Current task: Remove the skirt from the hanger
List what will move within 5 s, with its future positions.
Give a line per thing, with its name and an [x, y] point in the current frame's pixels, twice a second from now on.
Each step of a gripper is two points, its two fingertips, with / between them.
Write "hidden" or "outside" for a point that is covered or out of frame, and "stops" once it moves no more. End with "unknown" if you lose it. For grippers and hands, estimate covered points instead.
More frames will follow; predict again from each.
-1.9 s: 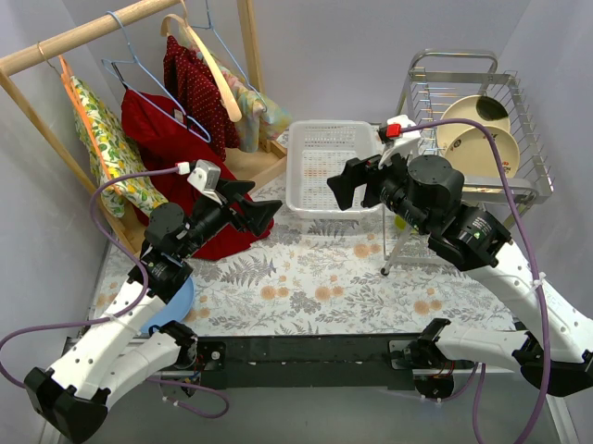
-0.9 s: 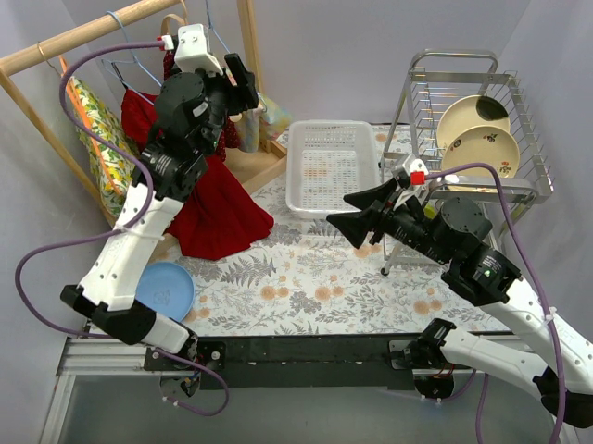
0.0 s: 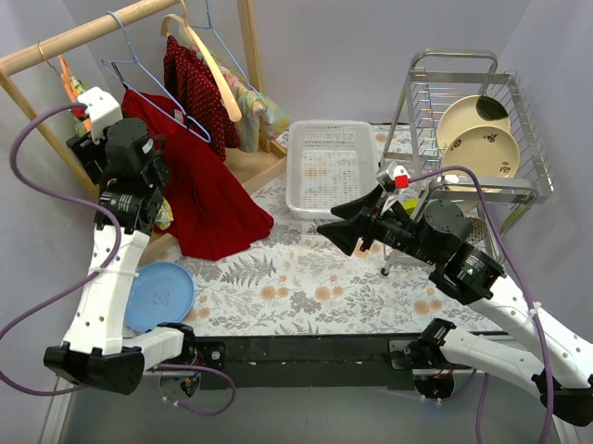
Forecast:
lemon-print skirt: [116, 161] [112, 160] [114, 158] [126, 160] [135, 161] [142, 158] [137, 159] [148, 171] [159, 195] [178, 199] [266, 208]
orange plastic hanger: [86, 117] [84, 113] [86, 111] [92, 112] [96, 111] [95, 105] [89, 101] [94, 115] [113, 139] [129, 155] [124, 152]
robot's left gripper: [82, 155]/[105, 139] [98, 155]/[102, 152] [104, 142]/[106, 141] [109, 130]/[111, 129] [106, 122]/[108, 121] [98, 108]/[101, 107] [91, 126]/[94, 125] [98, 154]/[100, 153] [111, 188]/[114, 187] [122, 200]/[124, 199] [114, 198]/[116, 198]
robot's right gripper: [317, 226]/[330, 209] [315, 226]/[329, 210] [315, 225]/[329, 209] [312, 224]/[326, 208] [309, 224]/[322, 208] [302, 219]/[315, 204] [242, 213]/[258, 191] [184, 229]/[204, 199] [129, 265]/[153, 229] [190, 229]/[190, 229] [317, 165]/[317, 165]

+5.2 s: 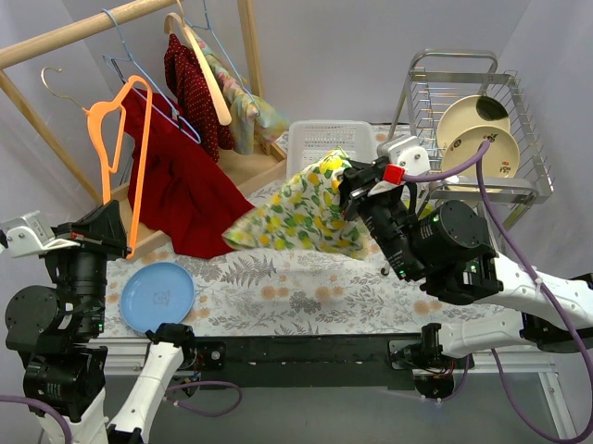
lemon-print skirt: [309, 213] [324, 189] [320, 157] [326, 152] [325, 156] [330, 169] stops
orange plastic hanger: [120, 150] [112, 147] [95, 143] [88, 140] [89, 138] [90, 139] [92, 139] [97, 140] [101, 138] [95, 131] [80, 126]
robot's left gripper: [112, 198]/[114, 197] [112, 195]/[114, 194] [95, 193]/[98, 192] [92, 196]/[94, 195] [94, 193]/[96, 192] [94, 193]/[96, 192] [96, 190]/[98, 189] [99, 186]/[102, 185] [105, 175]/[108, 174] [102, 169]/[104, 168] [86, 151]/[89, 150]
robot's right gripper: [332, 156]/[332, 156] [342, 113]/[342, 113] [339, 85]/[339, 85] [333, 86]/[333, 86] [341, 127]/[341, 127] [341, 172]/[341, 172] [328, 187]/[344, 182] [321, 133]/[322, 133] [319, 181]/[319, 181] [310, 157]/[325, 151] [283, 185]/[311, 166]

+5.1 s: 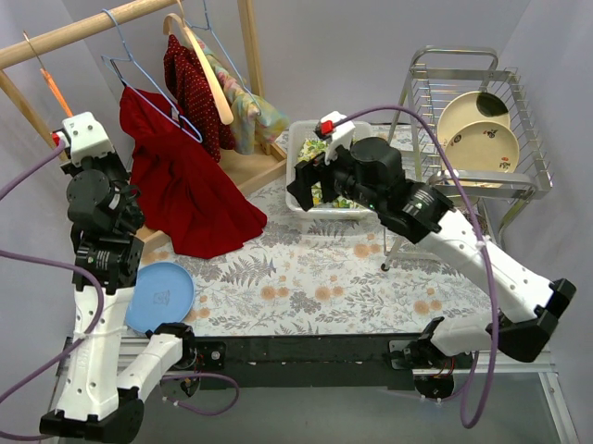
orange plastic hanger: [76, 125] [89, 120] [91, 114] [91, 105] stops
blue wire hanger: [145, 85] [145, 85] [145, 85] [145, 85] [145, 85] [147, 86] [150, 86] [155, 84] [154, 81] [149, 84] [141, 99]
robot's left gripper: [87, 146]/[90, 145] [98, 137]/[101, 136] [84, 146]/[106, 138] [70, 138]/[117, 115] [126, 123]/[160, 106] [148, 115]/[172, 100] [160, 111]/[178, 102] [168, 100]/[169, 99] [162, 92]/[164, 91] [153, 91]/[155, 90] [149, 107]/[150, 107]
robot's right gripper: [288, 186]/[317, 166] [322, 194]/[352, 174] [330, 197]/[360, 176] [328, 201]/[356, 180] [331, 208]/[357, 188] [329, 214]/[354, 194] stops

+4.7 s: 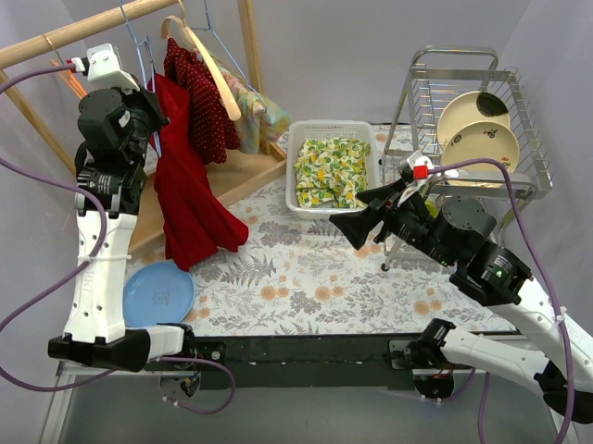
plain red skirt: [191, 183] [186, 197] [188, 223] [224, 244] [245, 252] [253, 248] [265, 225] [276, 207] [276, 205] [253, 252] [243, 274]
blue wire hanger: [146, 87] [138, 107] [143, 139] [197, 169] [219, 180] [219, 179] [220, 173] [220, 169] [206, 152] [188, 126] [160, 105]
robot's left gripper: [152, 94]/[154, 94] [144, 123]/[145, 123] [140, 161]/[142, 161] [184, 201]/[186, 202] [199, 215]/[200, 216] [199, 214]/[200, 215] [201, 210]/[202, 211] [204, 214]/[205, 214] [204, 211]/[205, 211] [197, 184]/[199, 185] [183, 166]/[184, 167]
robot's right gripper: [331, 214]/[356, 194] [325, 217]/[350, 197] [316, 211]/[340, 191] [297, 185]/[318, 166] [268, 180]/[292, 158] [274, 171]/[280, 166] [295, 142]/[295, 142] [305, 119]/[305, 119] [310, 115]/[310, 115] [256, 182]/[256, 182] [239, 249]/[239, 249]

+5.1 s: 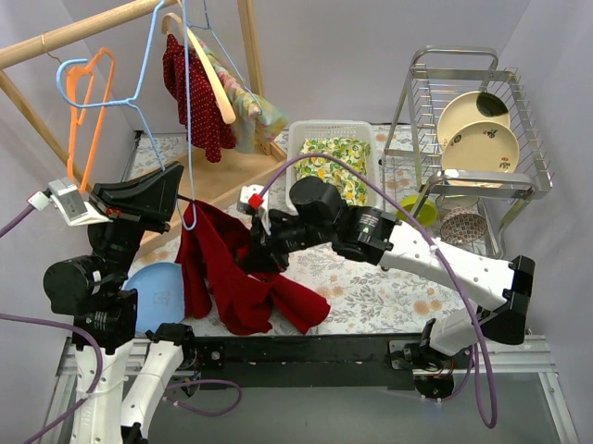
plain red skirt: [243, 276] [244, 272] [266, 269] [282, 238] [297, 205] [308, 163] [317, 155] [324, 157] [321, 167] stops
blue wire hanger: [151, 100] [140, 84] [163, 86] [163, 98] [161, 109] [152, 119] [145, 121] [139, 122] [135, 122] stops
robot's left gripper: [178, 160]/[179, 161] [160, 140]/[161, 141] [177, 133]/[178, 133] [166, 142]/[167, 142] [159, 164]/[161, 164] [153, 177]/[154, 177] [151, 181]/[153, 182] [147, 181]/[149, 182] [144, 182]/[145, 182] stops
robot's right gripper: [239, 267]/[239, 267] [248, 270]/[248, 270] [277, 270]/[277, 270] [271, 225]/[271, 225] [311, 109]/[311, 109] [331, 37]/[331, 37] outside [319, 87]/[319, 87] [329, 149]/[329, 149] [338, 182]/[350, 180] [321, 152]/[345, 147]

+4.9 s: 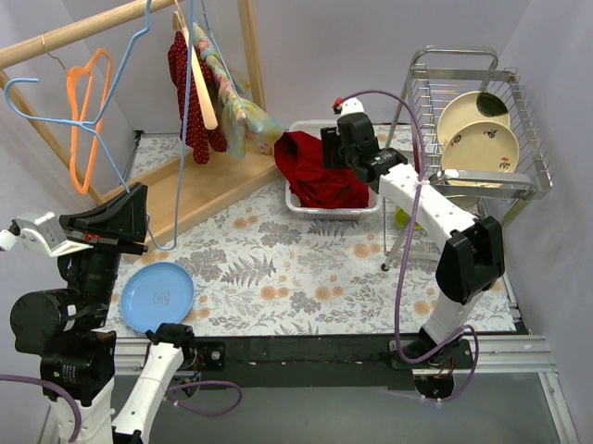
plain red skirt: [322, 170] [322, 170] [328, 169] [331, 171] [332, 171] [332, 171] [332, 171] [336, 170] [338, 170] [337, 170] [334, 172]
blue wire hanger: [133, 120] [134, 120] [132, 120] [130, 121] [132, 120] [132, 119] [132, 119] [129, 120] [120, 119] [138, 113] [137, 117]
robot's left gripper: [141, 181]/[143, 181] [141, 181]/[143, 181] [139, 181]/[140, 181] [137, 181]/[139, 181] [137, 180]/[139, 180] [138, 180]/[139, 180] [138, 180]/[139, 180] [136, 180]/[138, 180] [129, 176]/[131, 176] [139, 172]/[141, 172] [133, 174]/[135, 174]
robot's right gripper: [327, 157]/[349, 153] [292, 147]/[311, 139] [335, 172]/[335, 172] [327, 165]/[344, 162] [307, 121]/[322, 118] [296, 139]/[309, 136] [309, 147]/[309, 147] [344, 139]/[344, 139] [348, 172]/[349, 172] [342, 172]/[358, 164] [325, 139]/[332, 137]

